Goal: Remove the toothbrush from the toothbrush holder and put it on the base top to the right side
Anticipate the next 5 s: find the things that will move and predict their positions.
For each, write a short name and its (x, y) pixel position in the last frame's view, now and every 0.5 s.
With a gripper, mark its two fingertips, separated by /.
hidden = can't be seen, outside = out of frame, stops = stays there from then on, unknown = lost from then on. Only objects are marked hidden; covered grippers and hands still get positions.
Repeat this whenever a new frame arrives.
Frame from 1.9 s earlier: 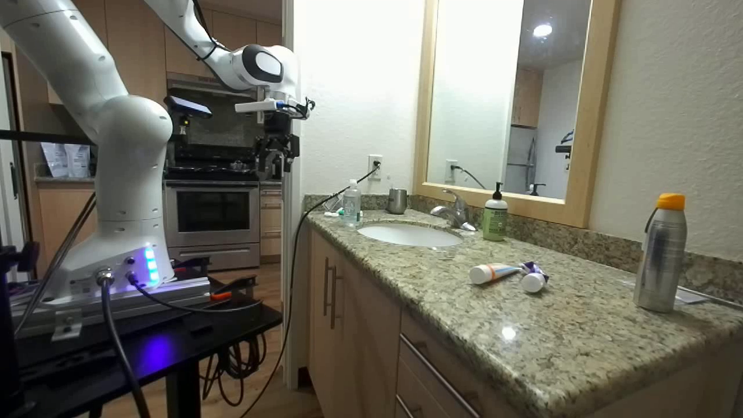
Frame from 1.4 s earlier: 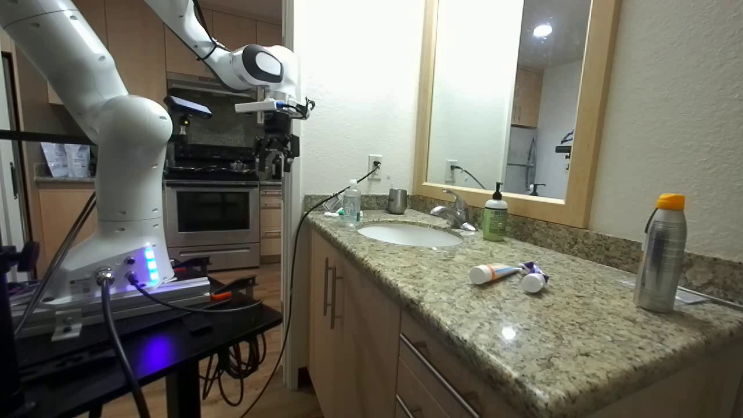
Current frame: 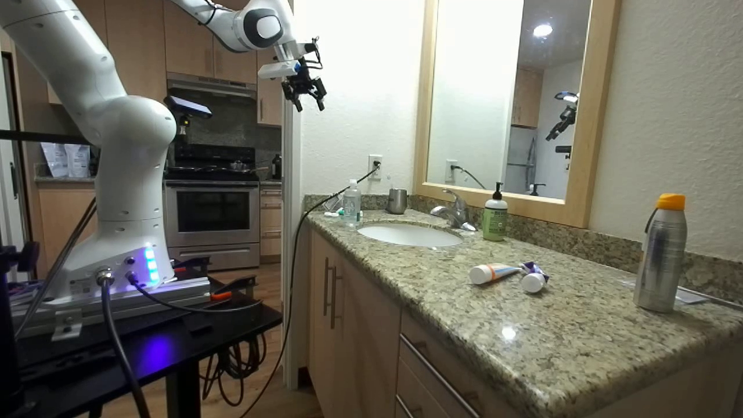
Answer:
gripper: (322, 109)/(302, 111) (340, 124)/(325, 124) (379, 126)/(366, 124) (365, 135)/(352, 132) (391, 110)/(381, 111) (398, 112)/(388, 116) (392, 124)/(380, 127) (388, 134)/(377, 136) (388, 153)/(378, 155) (400, 150)/(391, 151) (396, 156)/(382, 158)

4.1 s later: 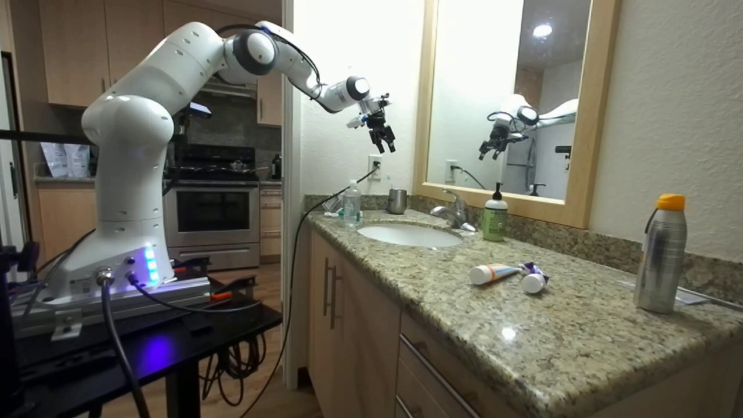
gripper: (394, 151)/(383, 152) (400, 150)/(390, 151) (394, 158)/(379, 161) (394, 167)/(378, 169) (392, 174)/(377, 175) (395, 177)/(382, 177) (393, 177)/(380, 177) (378, 175)/(364, 175) (374, 174)/(360, 172) (383, 154)/(370, 152) (398, 154)/(388, 155)

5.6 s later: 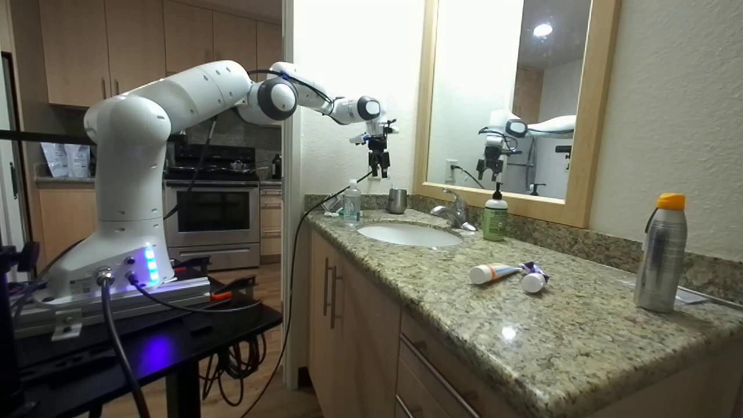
blue and white toothbrush: (394, 193) (394, 193) (394, 193) (394, 193) (394, 193) (394, 193) (394, 193) (394, 193) (390, 182) (390, 142) (427, 122)
gripper: (385, 178)/(376, 176) (383, 179)/(374, 176) (387, 180)/(377, 176) (391, 177)/(381, 173) (392, 177)/(382, 173) (392, 177)/(384, 173) (390, 179)/(386, 177) (389, 178)/(388, 178) (386, 168)/(384, 167) (384, 128)/(382, 127) (413, 96)/(412, 96)

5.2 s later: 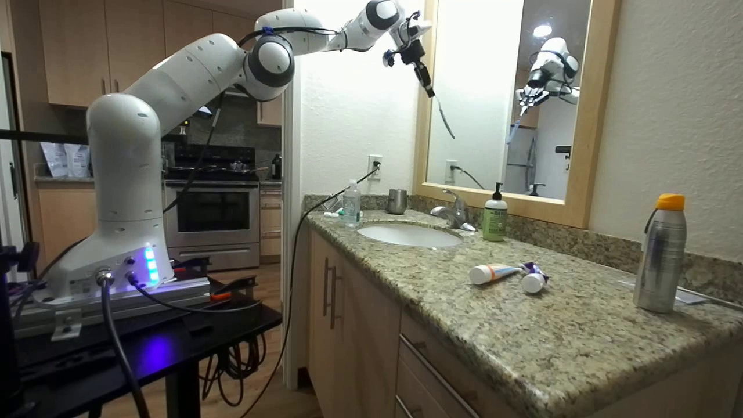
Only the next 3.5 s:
blue and white toothbrush: (442, 115) (460, 148) (477, 182) (496, 213) (510, 225) (514, 232) (508, 242) (498, 252)
gripper: (432, 96)/(432, 96) (471, 97)/(472, 97) (468, 146)/(471, 146) (490, 187)/(492, 186) (493, 200)/(494, 200) (495, 209)/(497, 209) (490, 225)/(498, 226) (472, 187)/(487, 185)

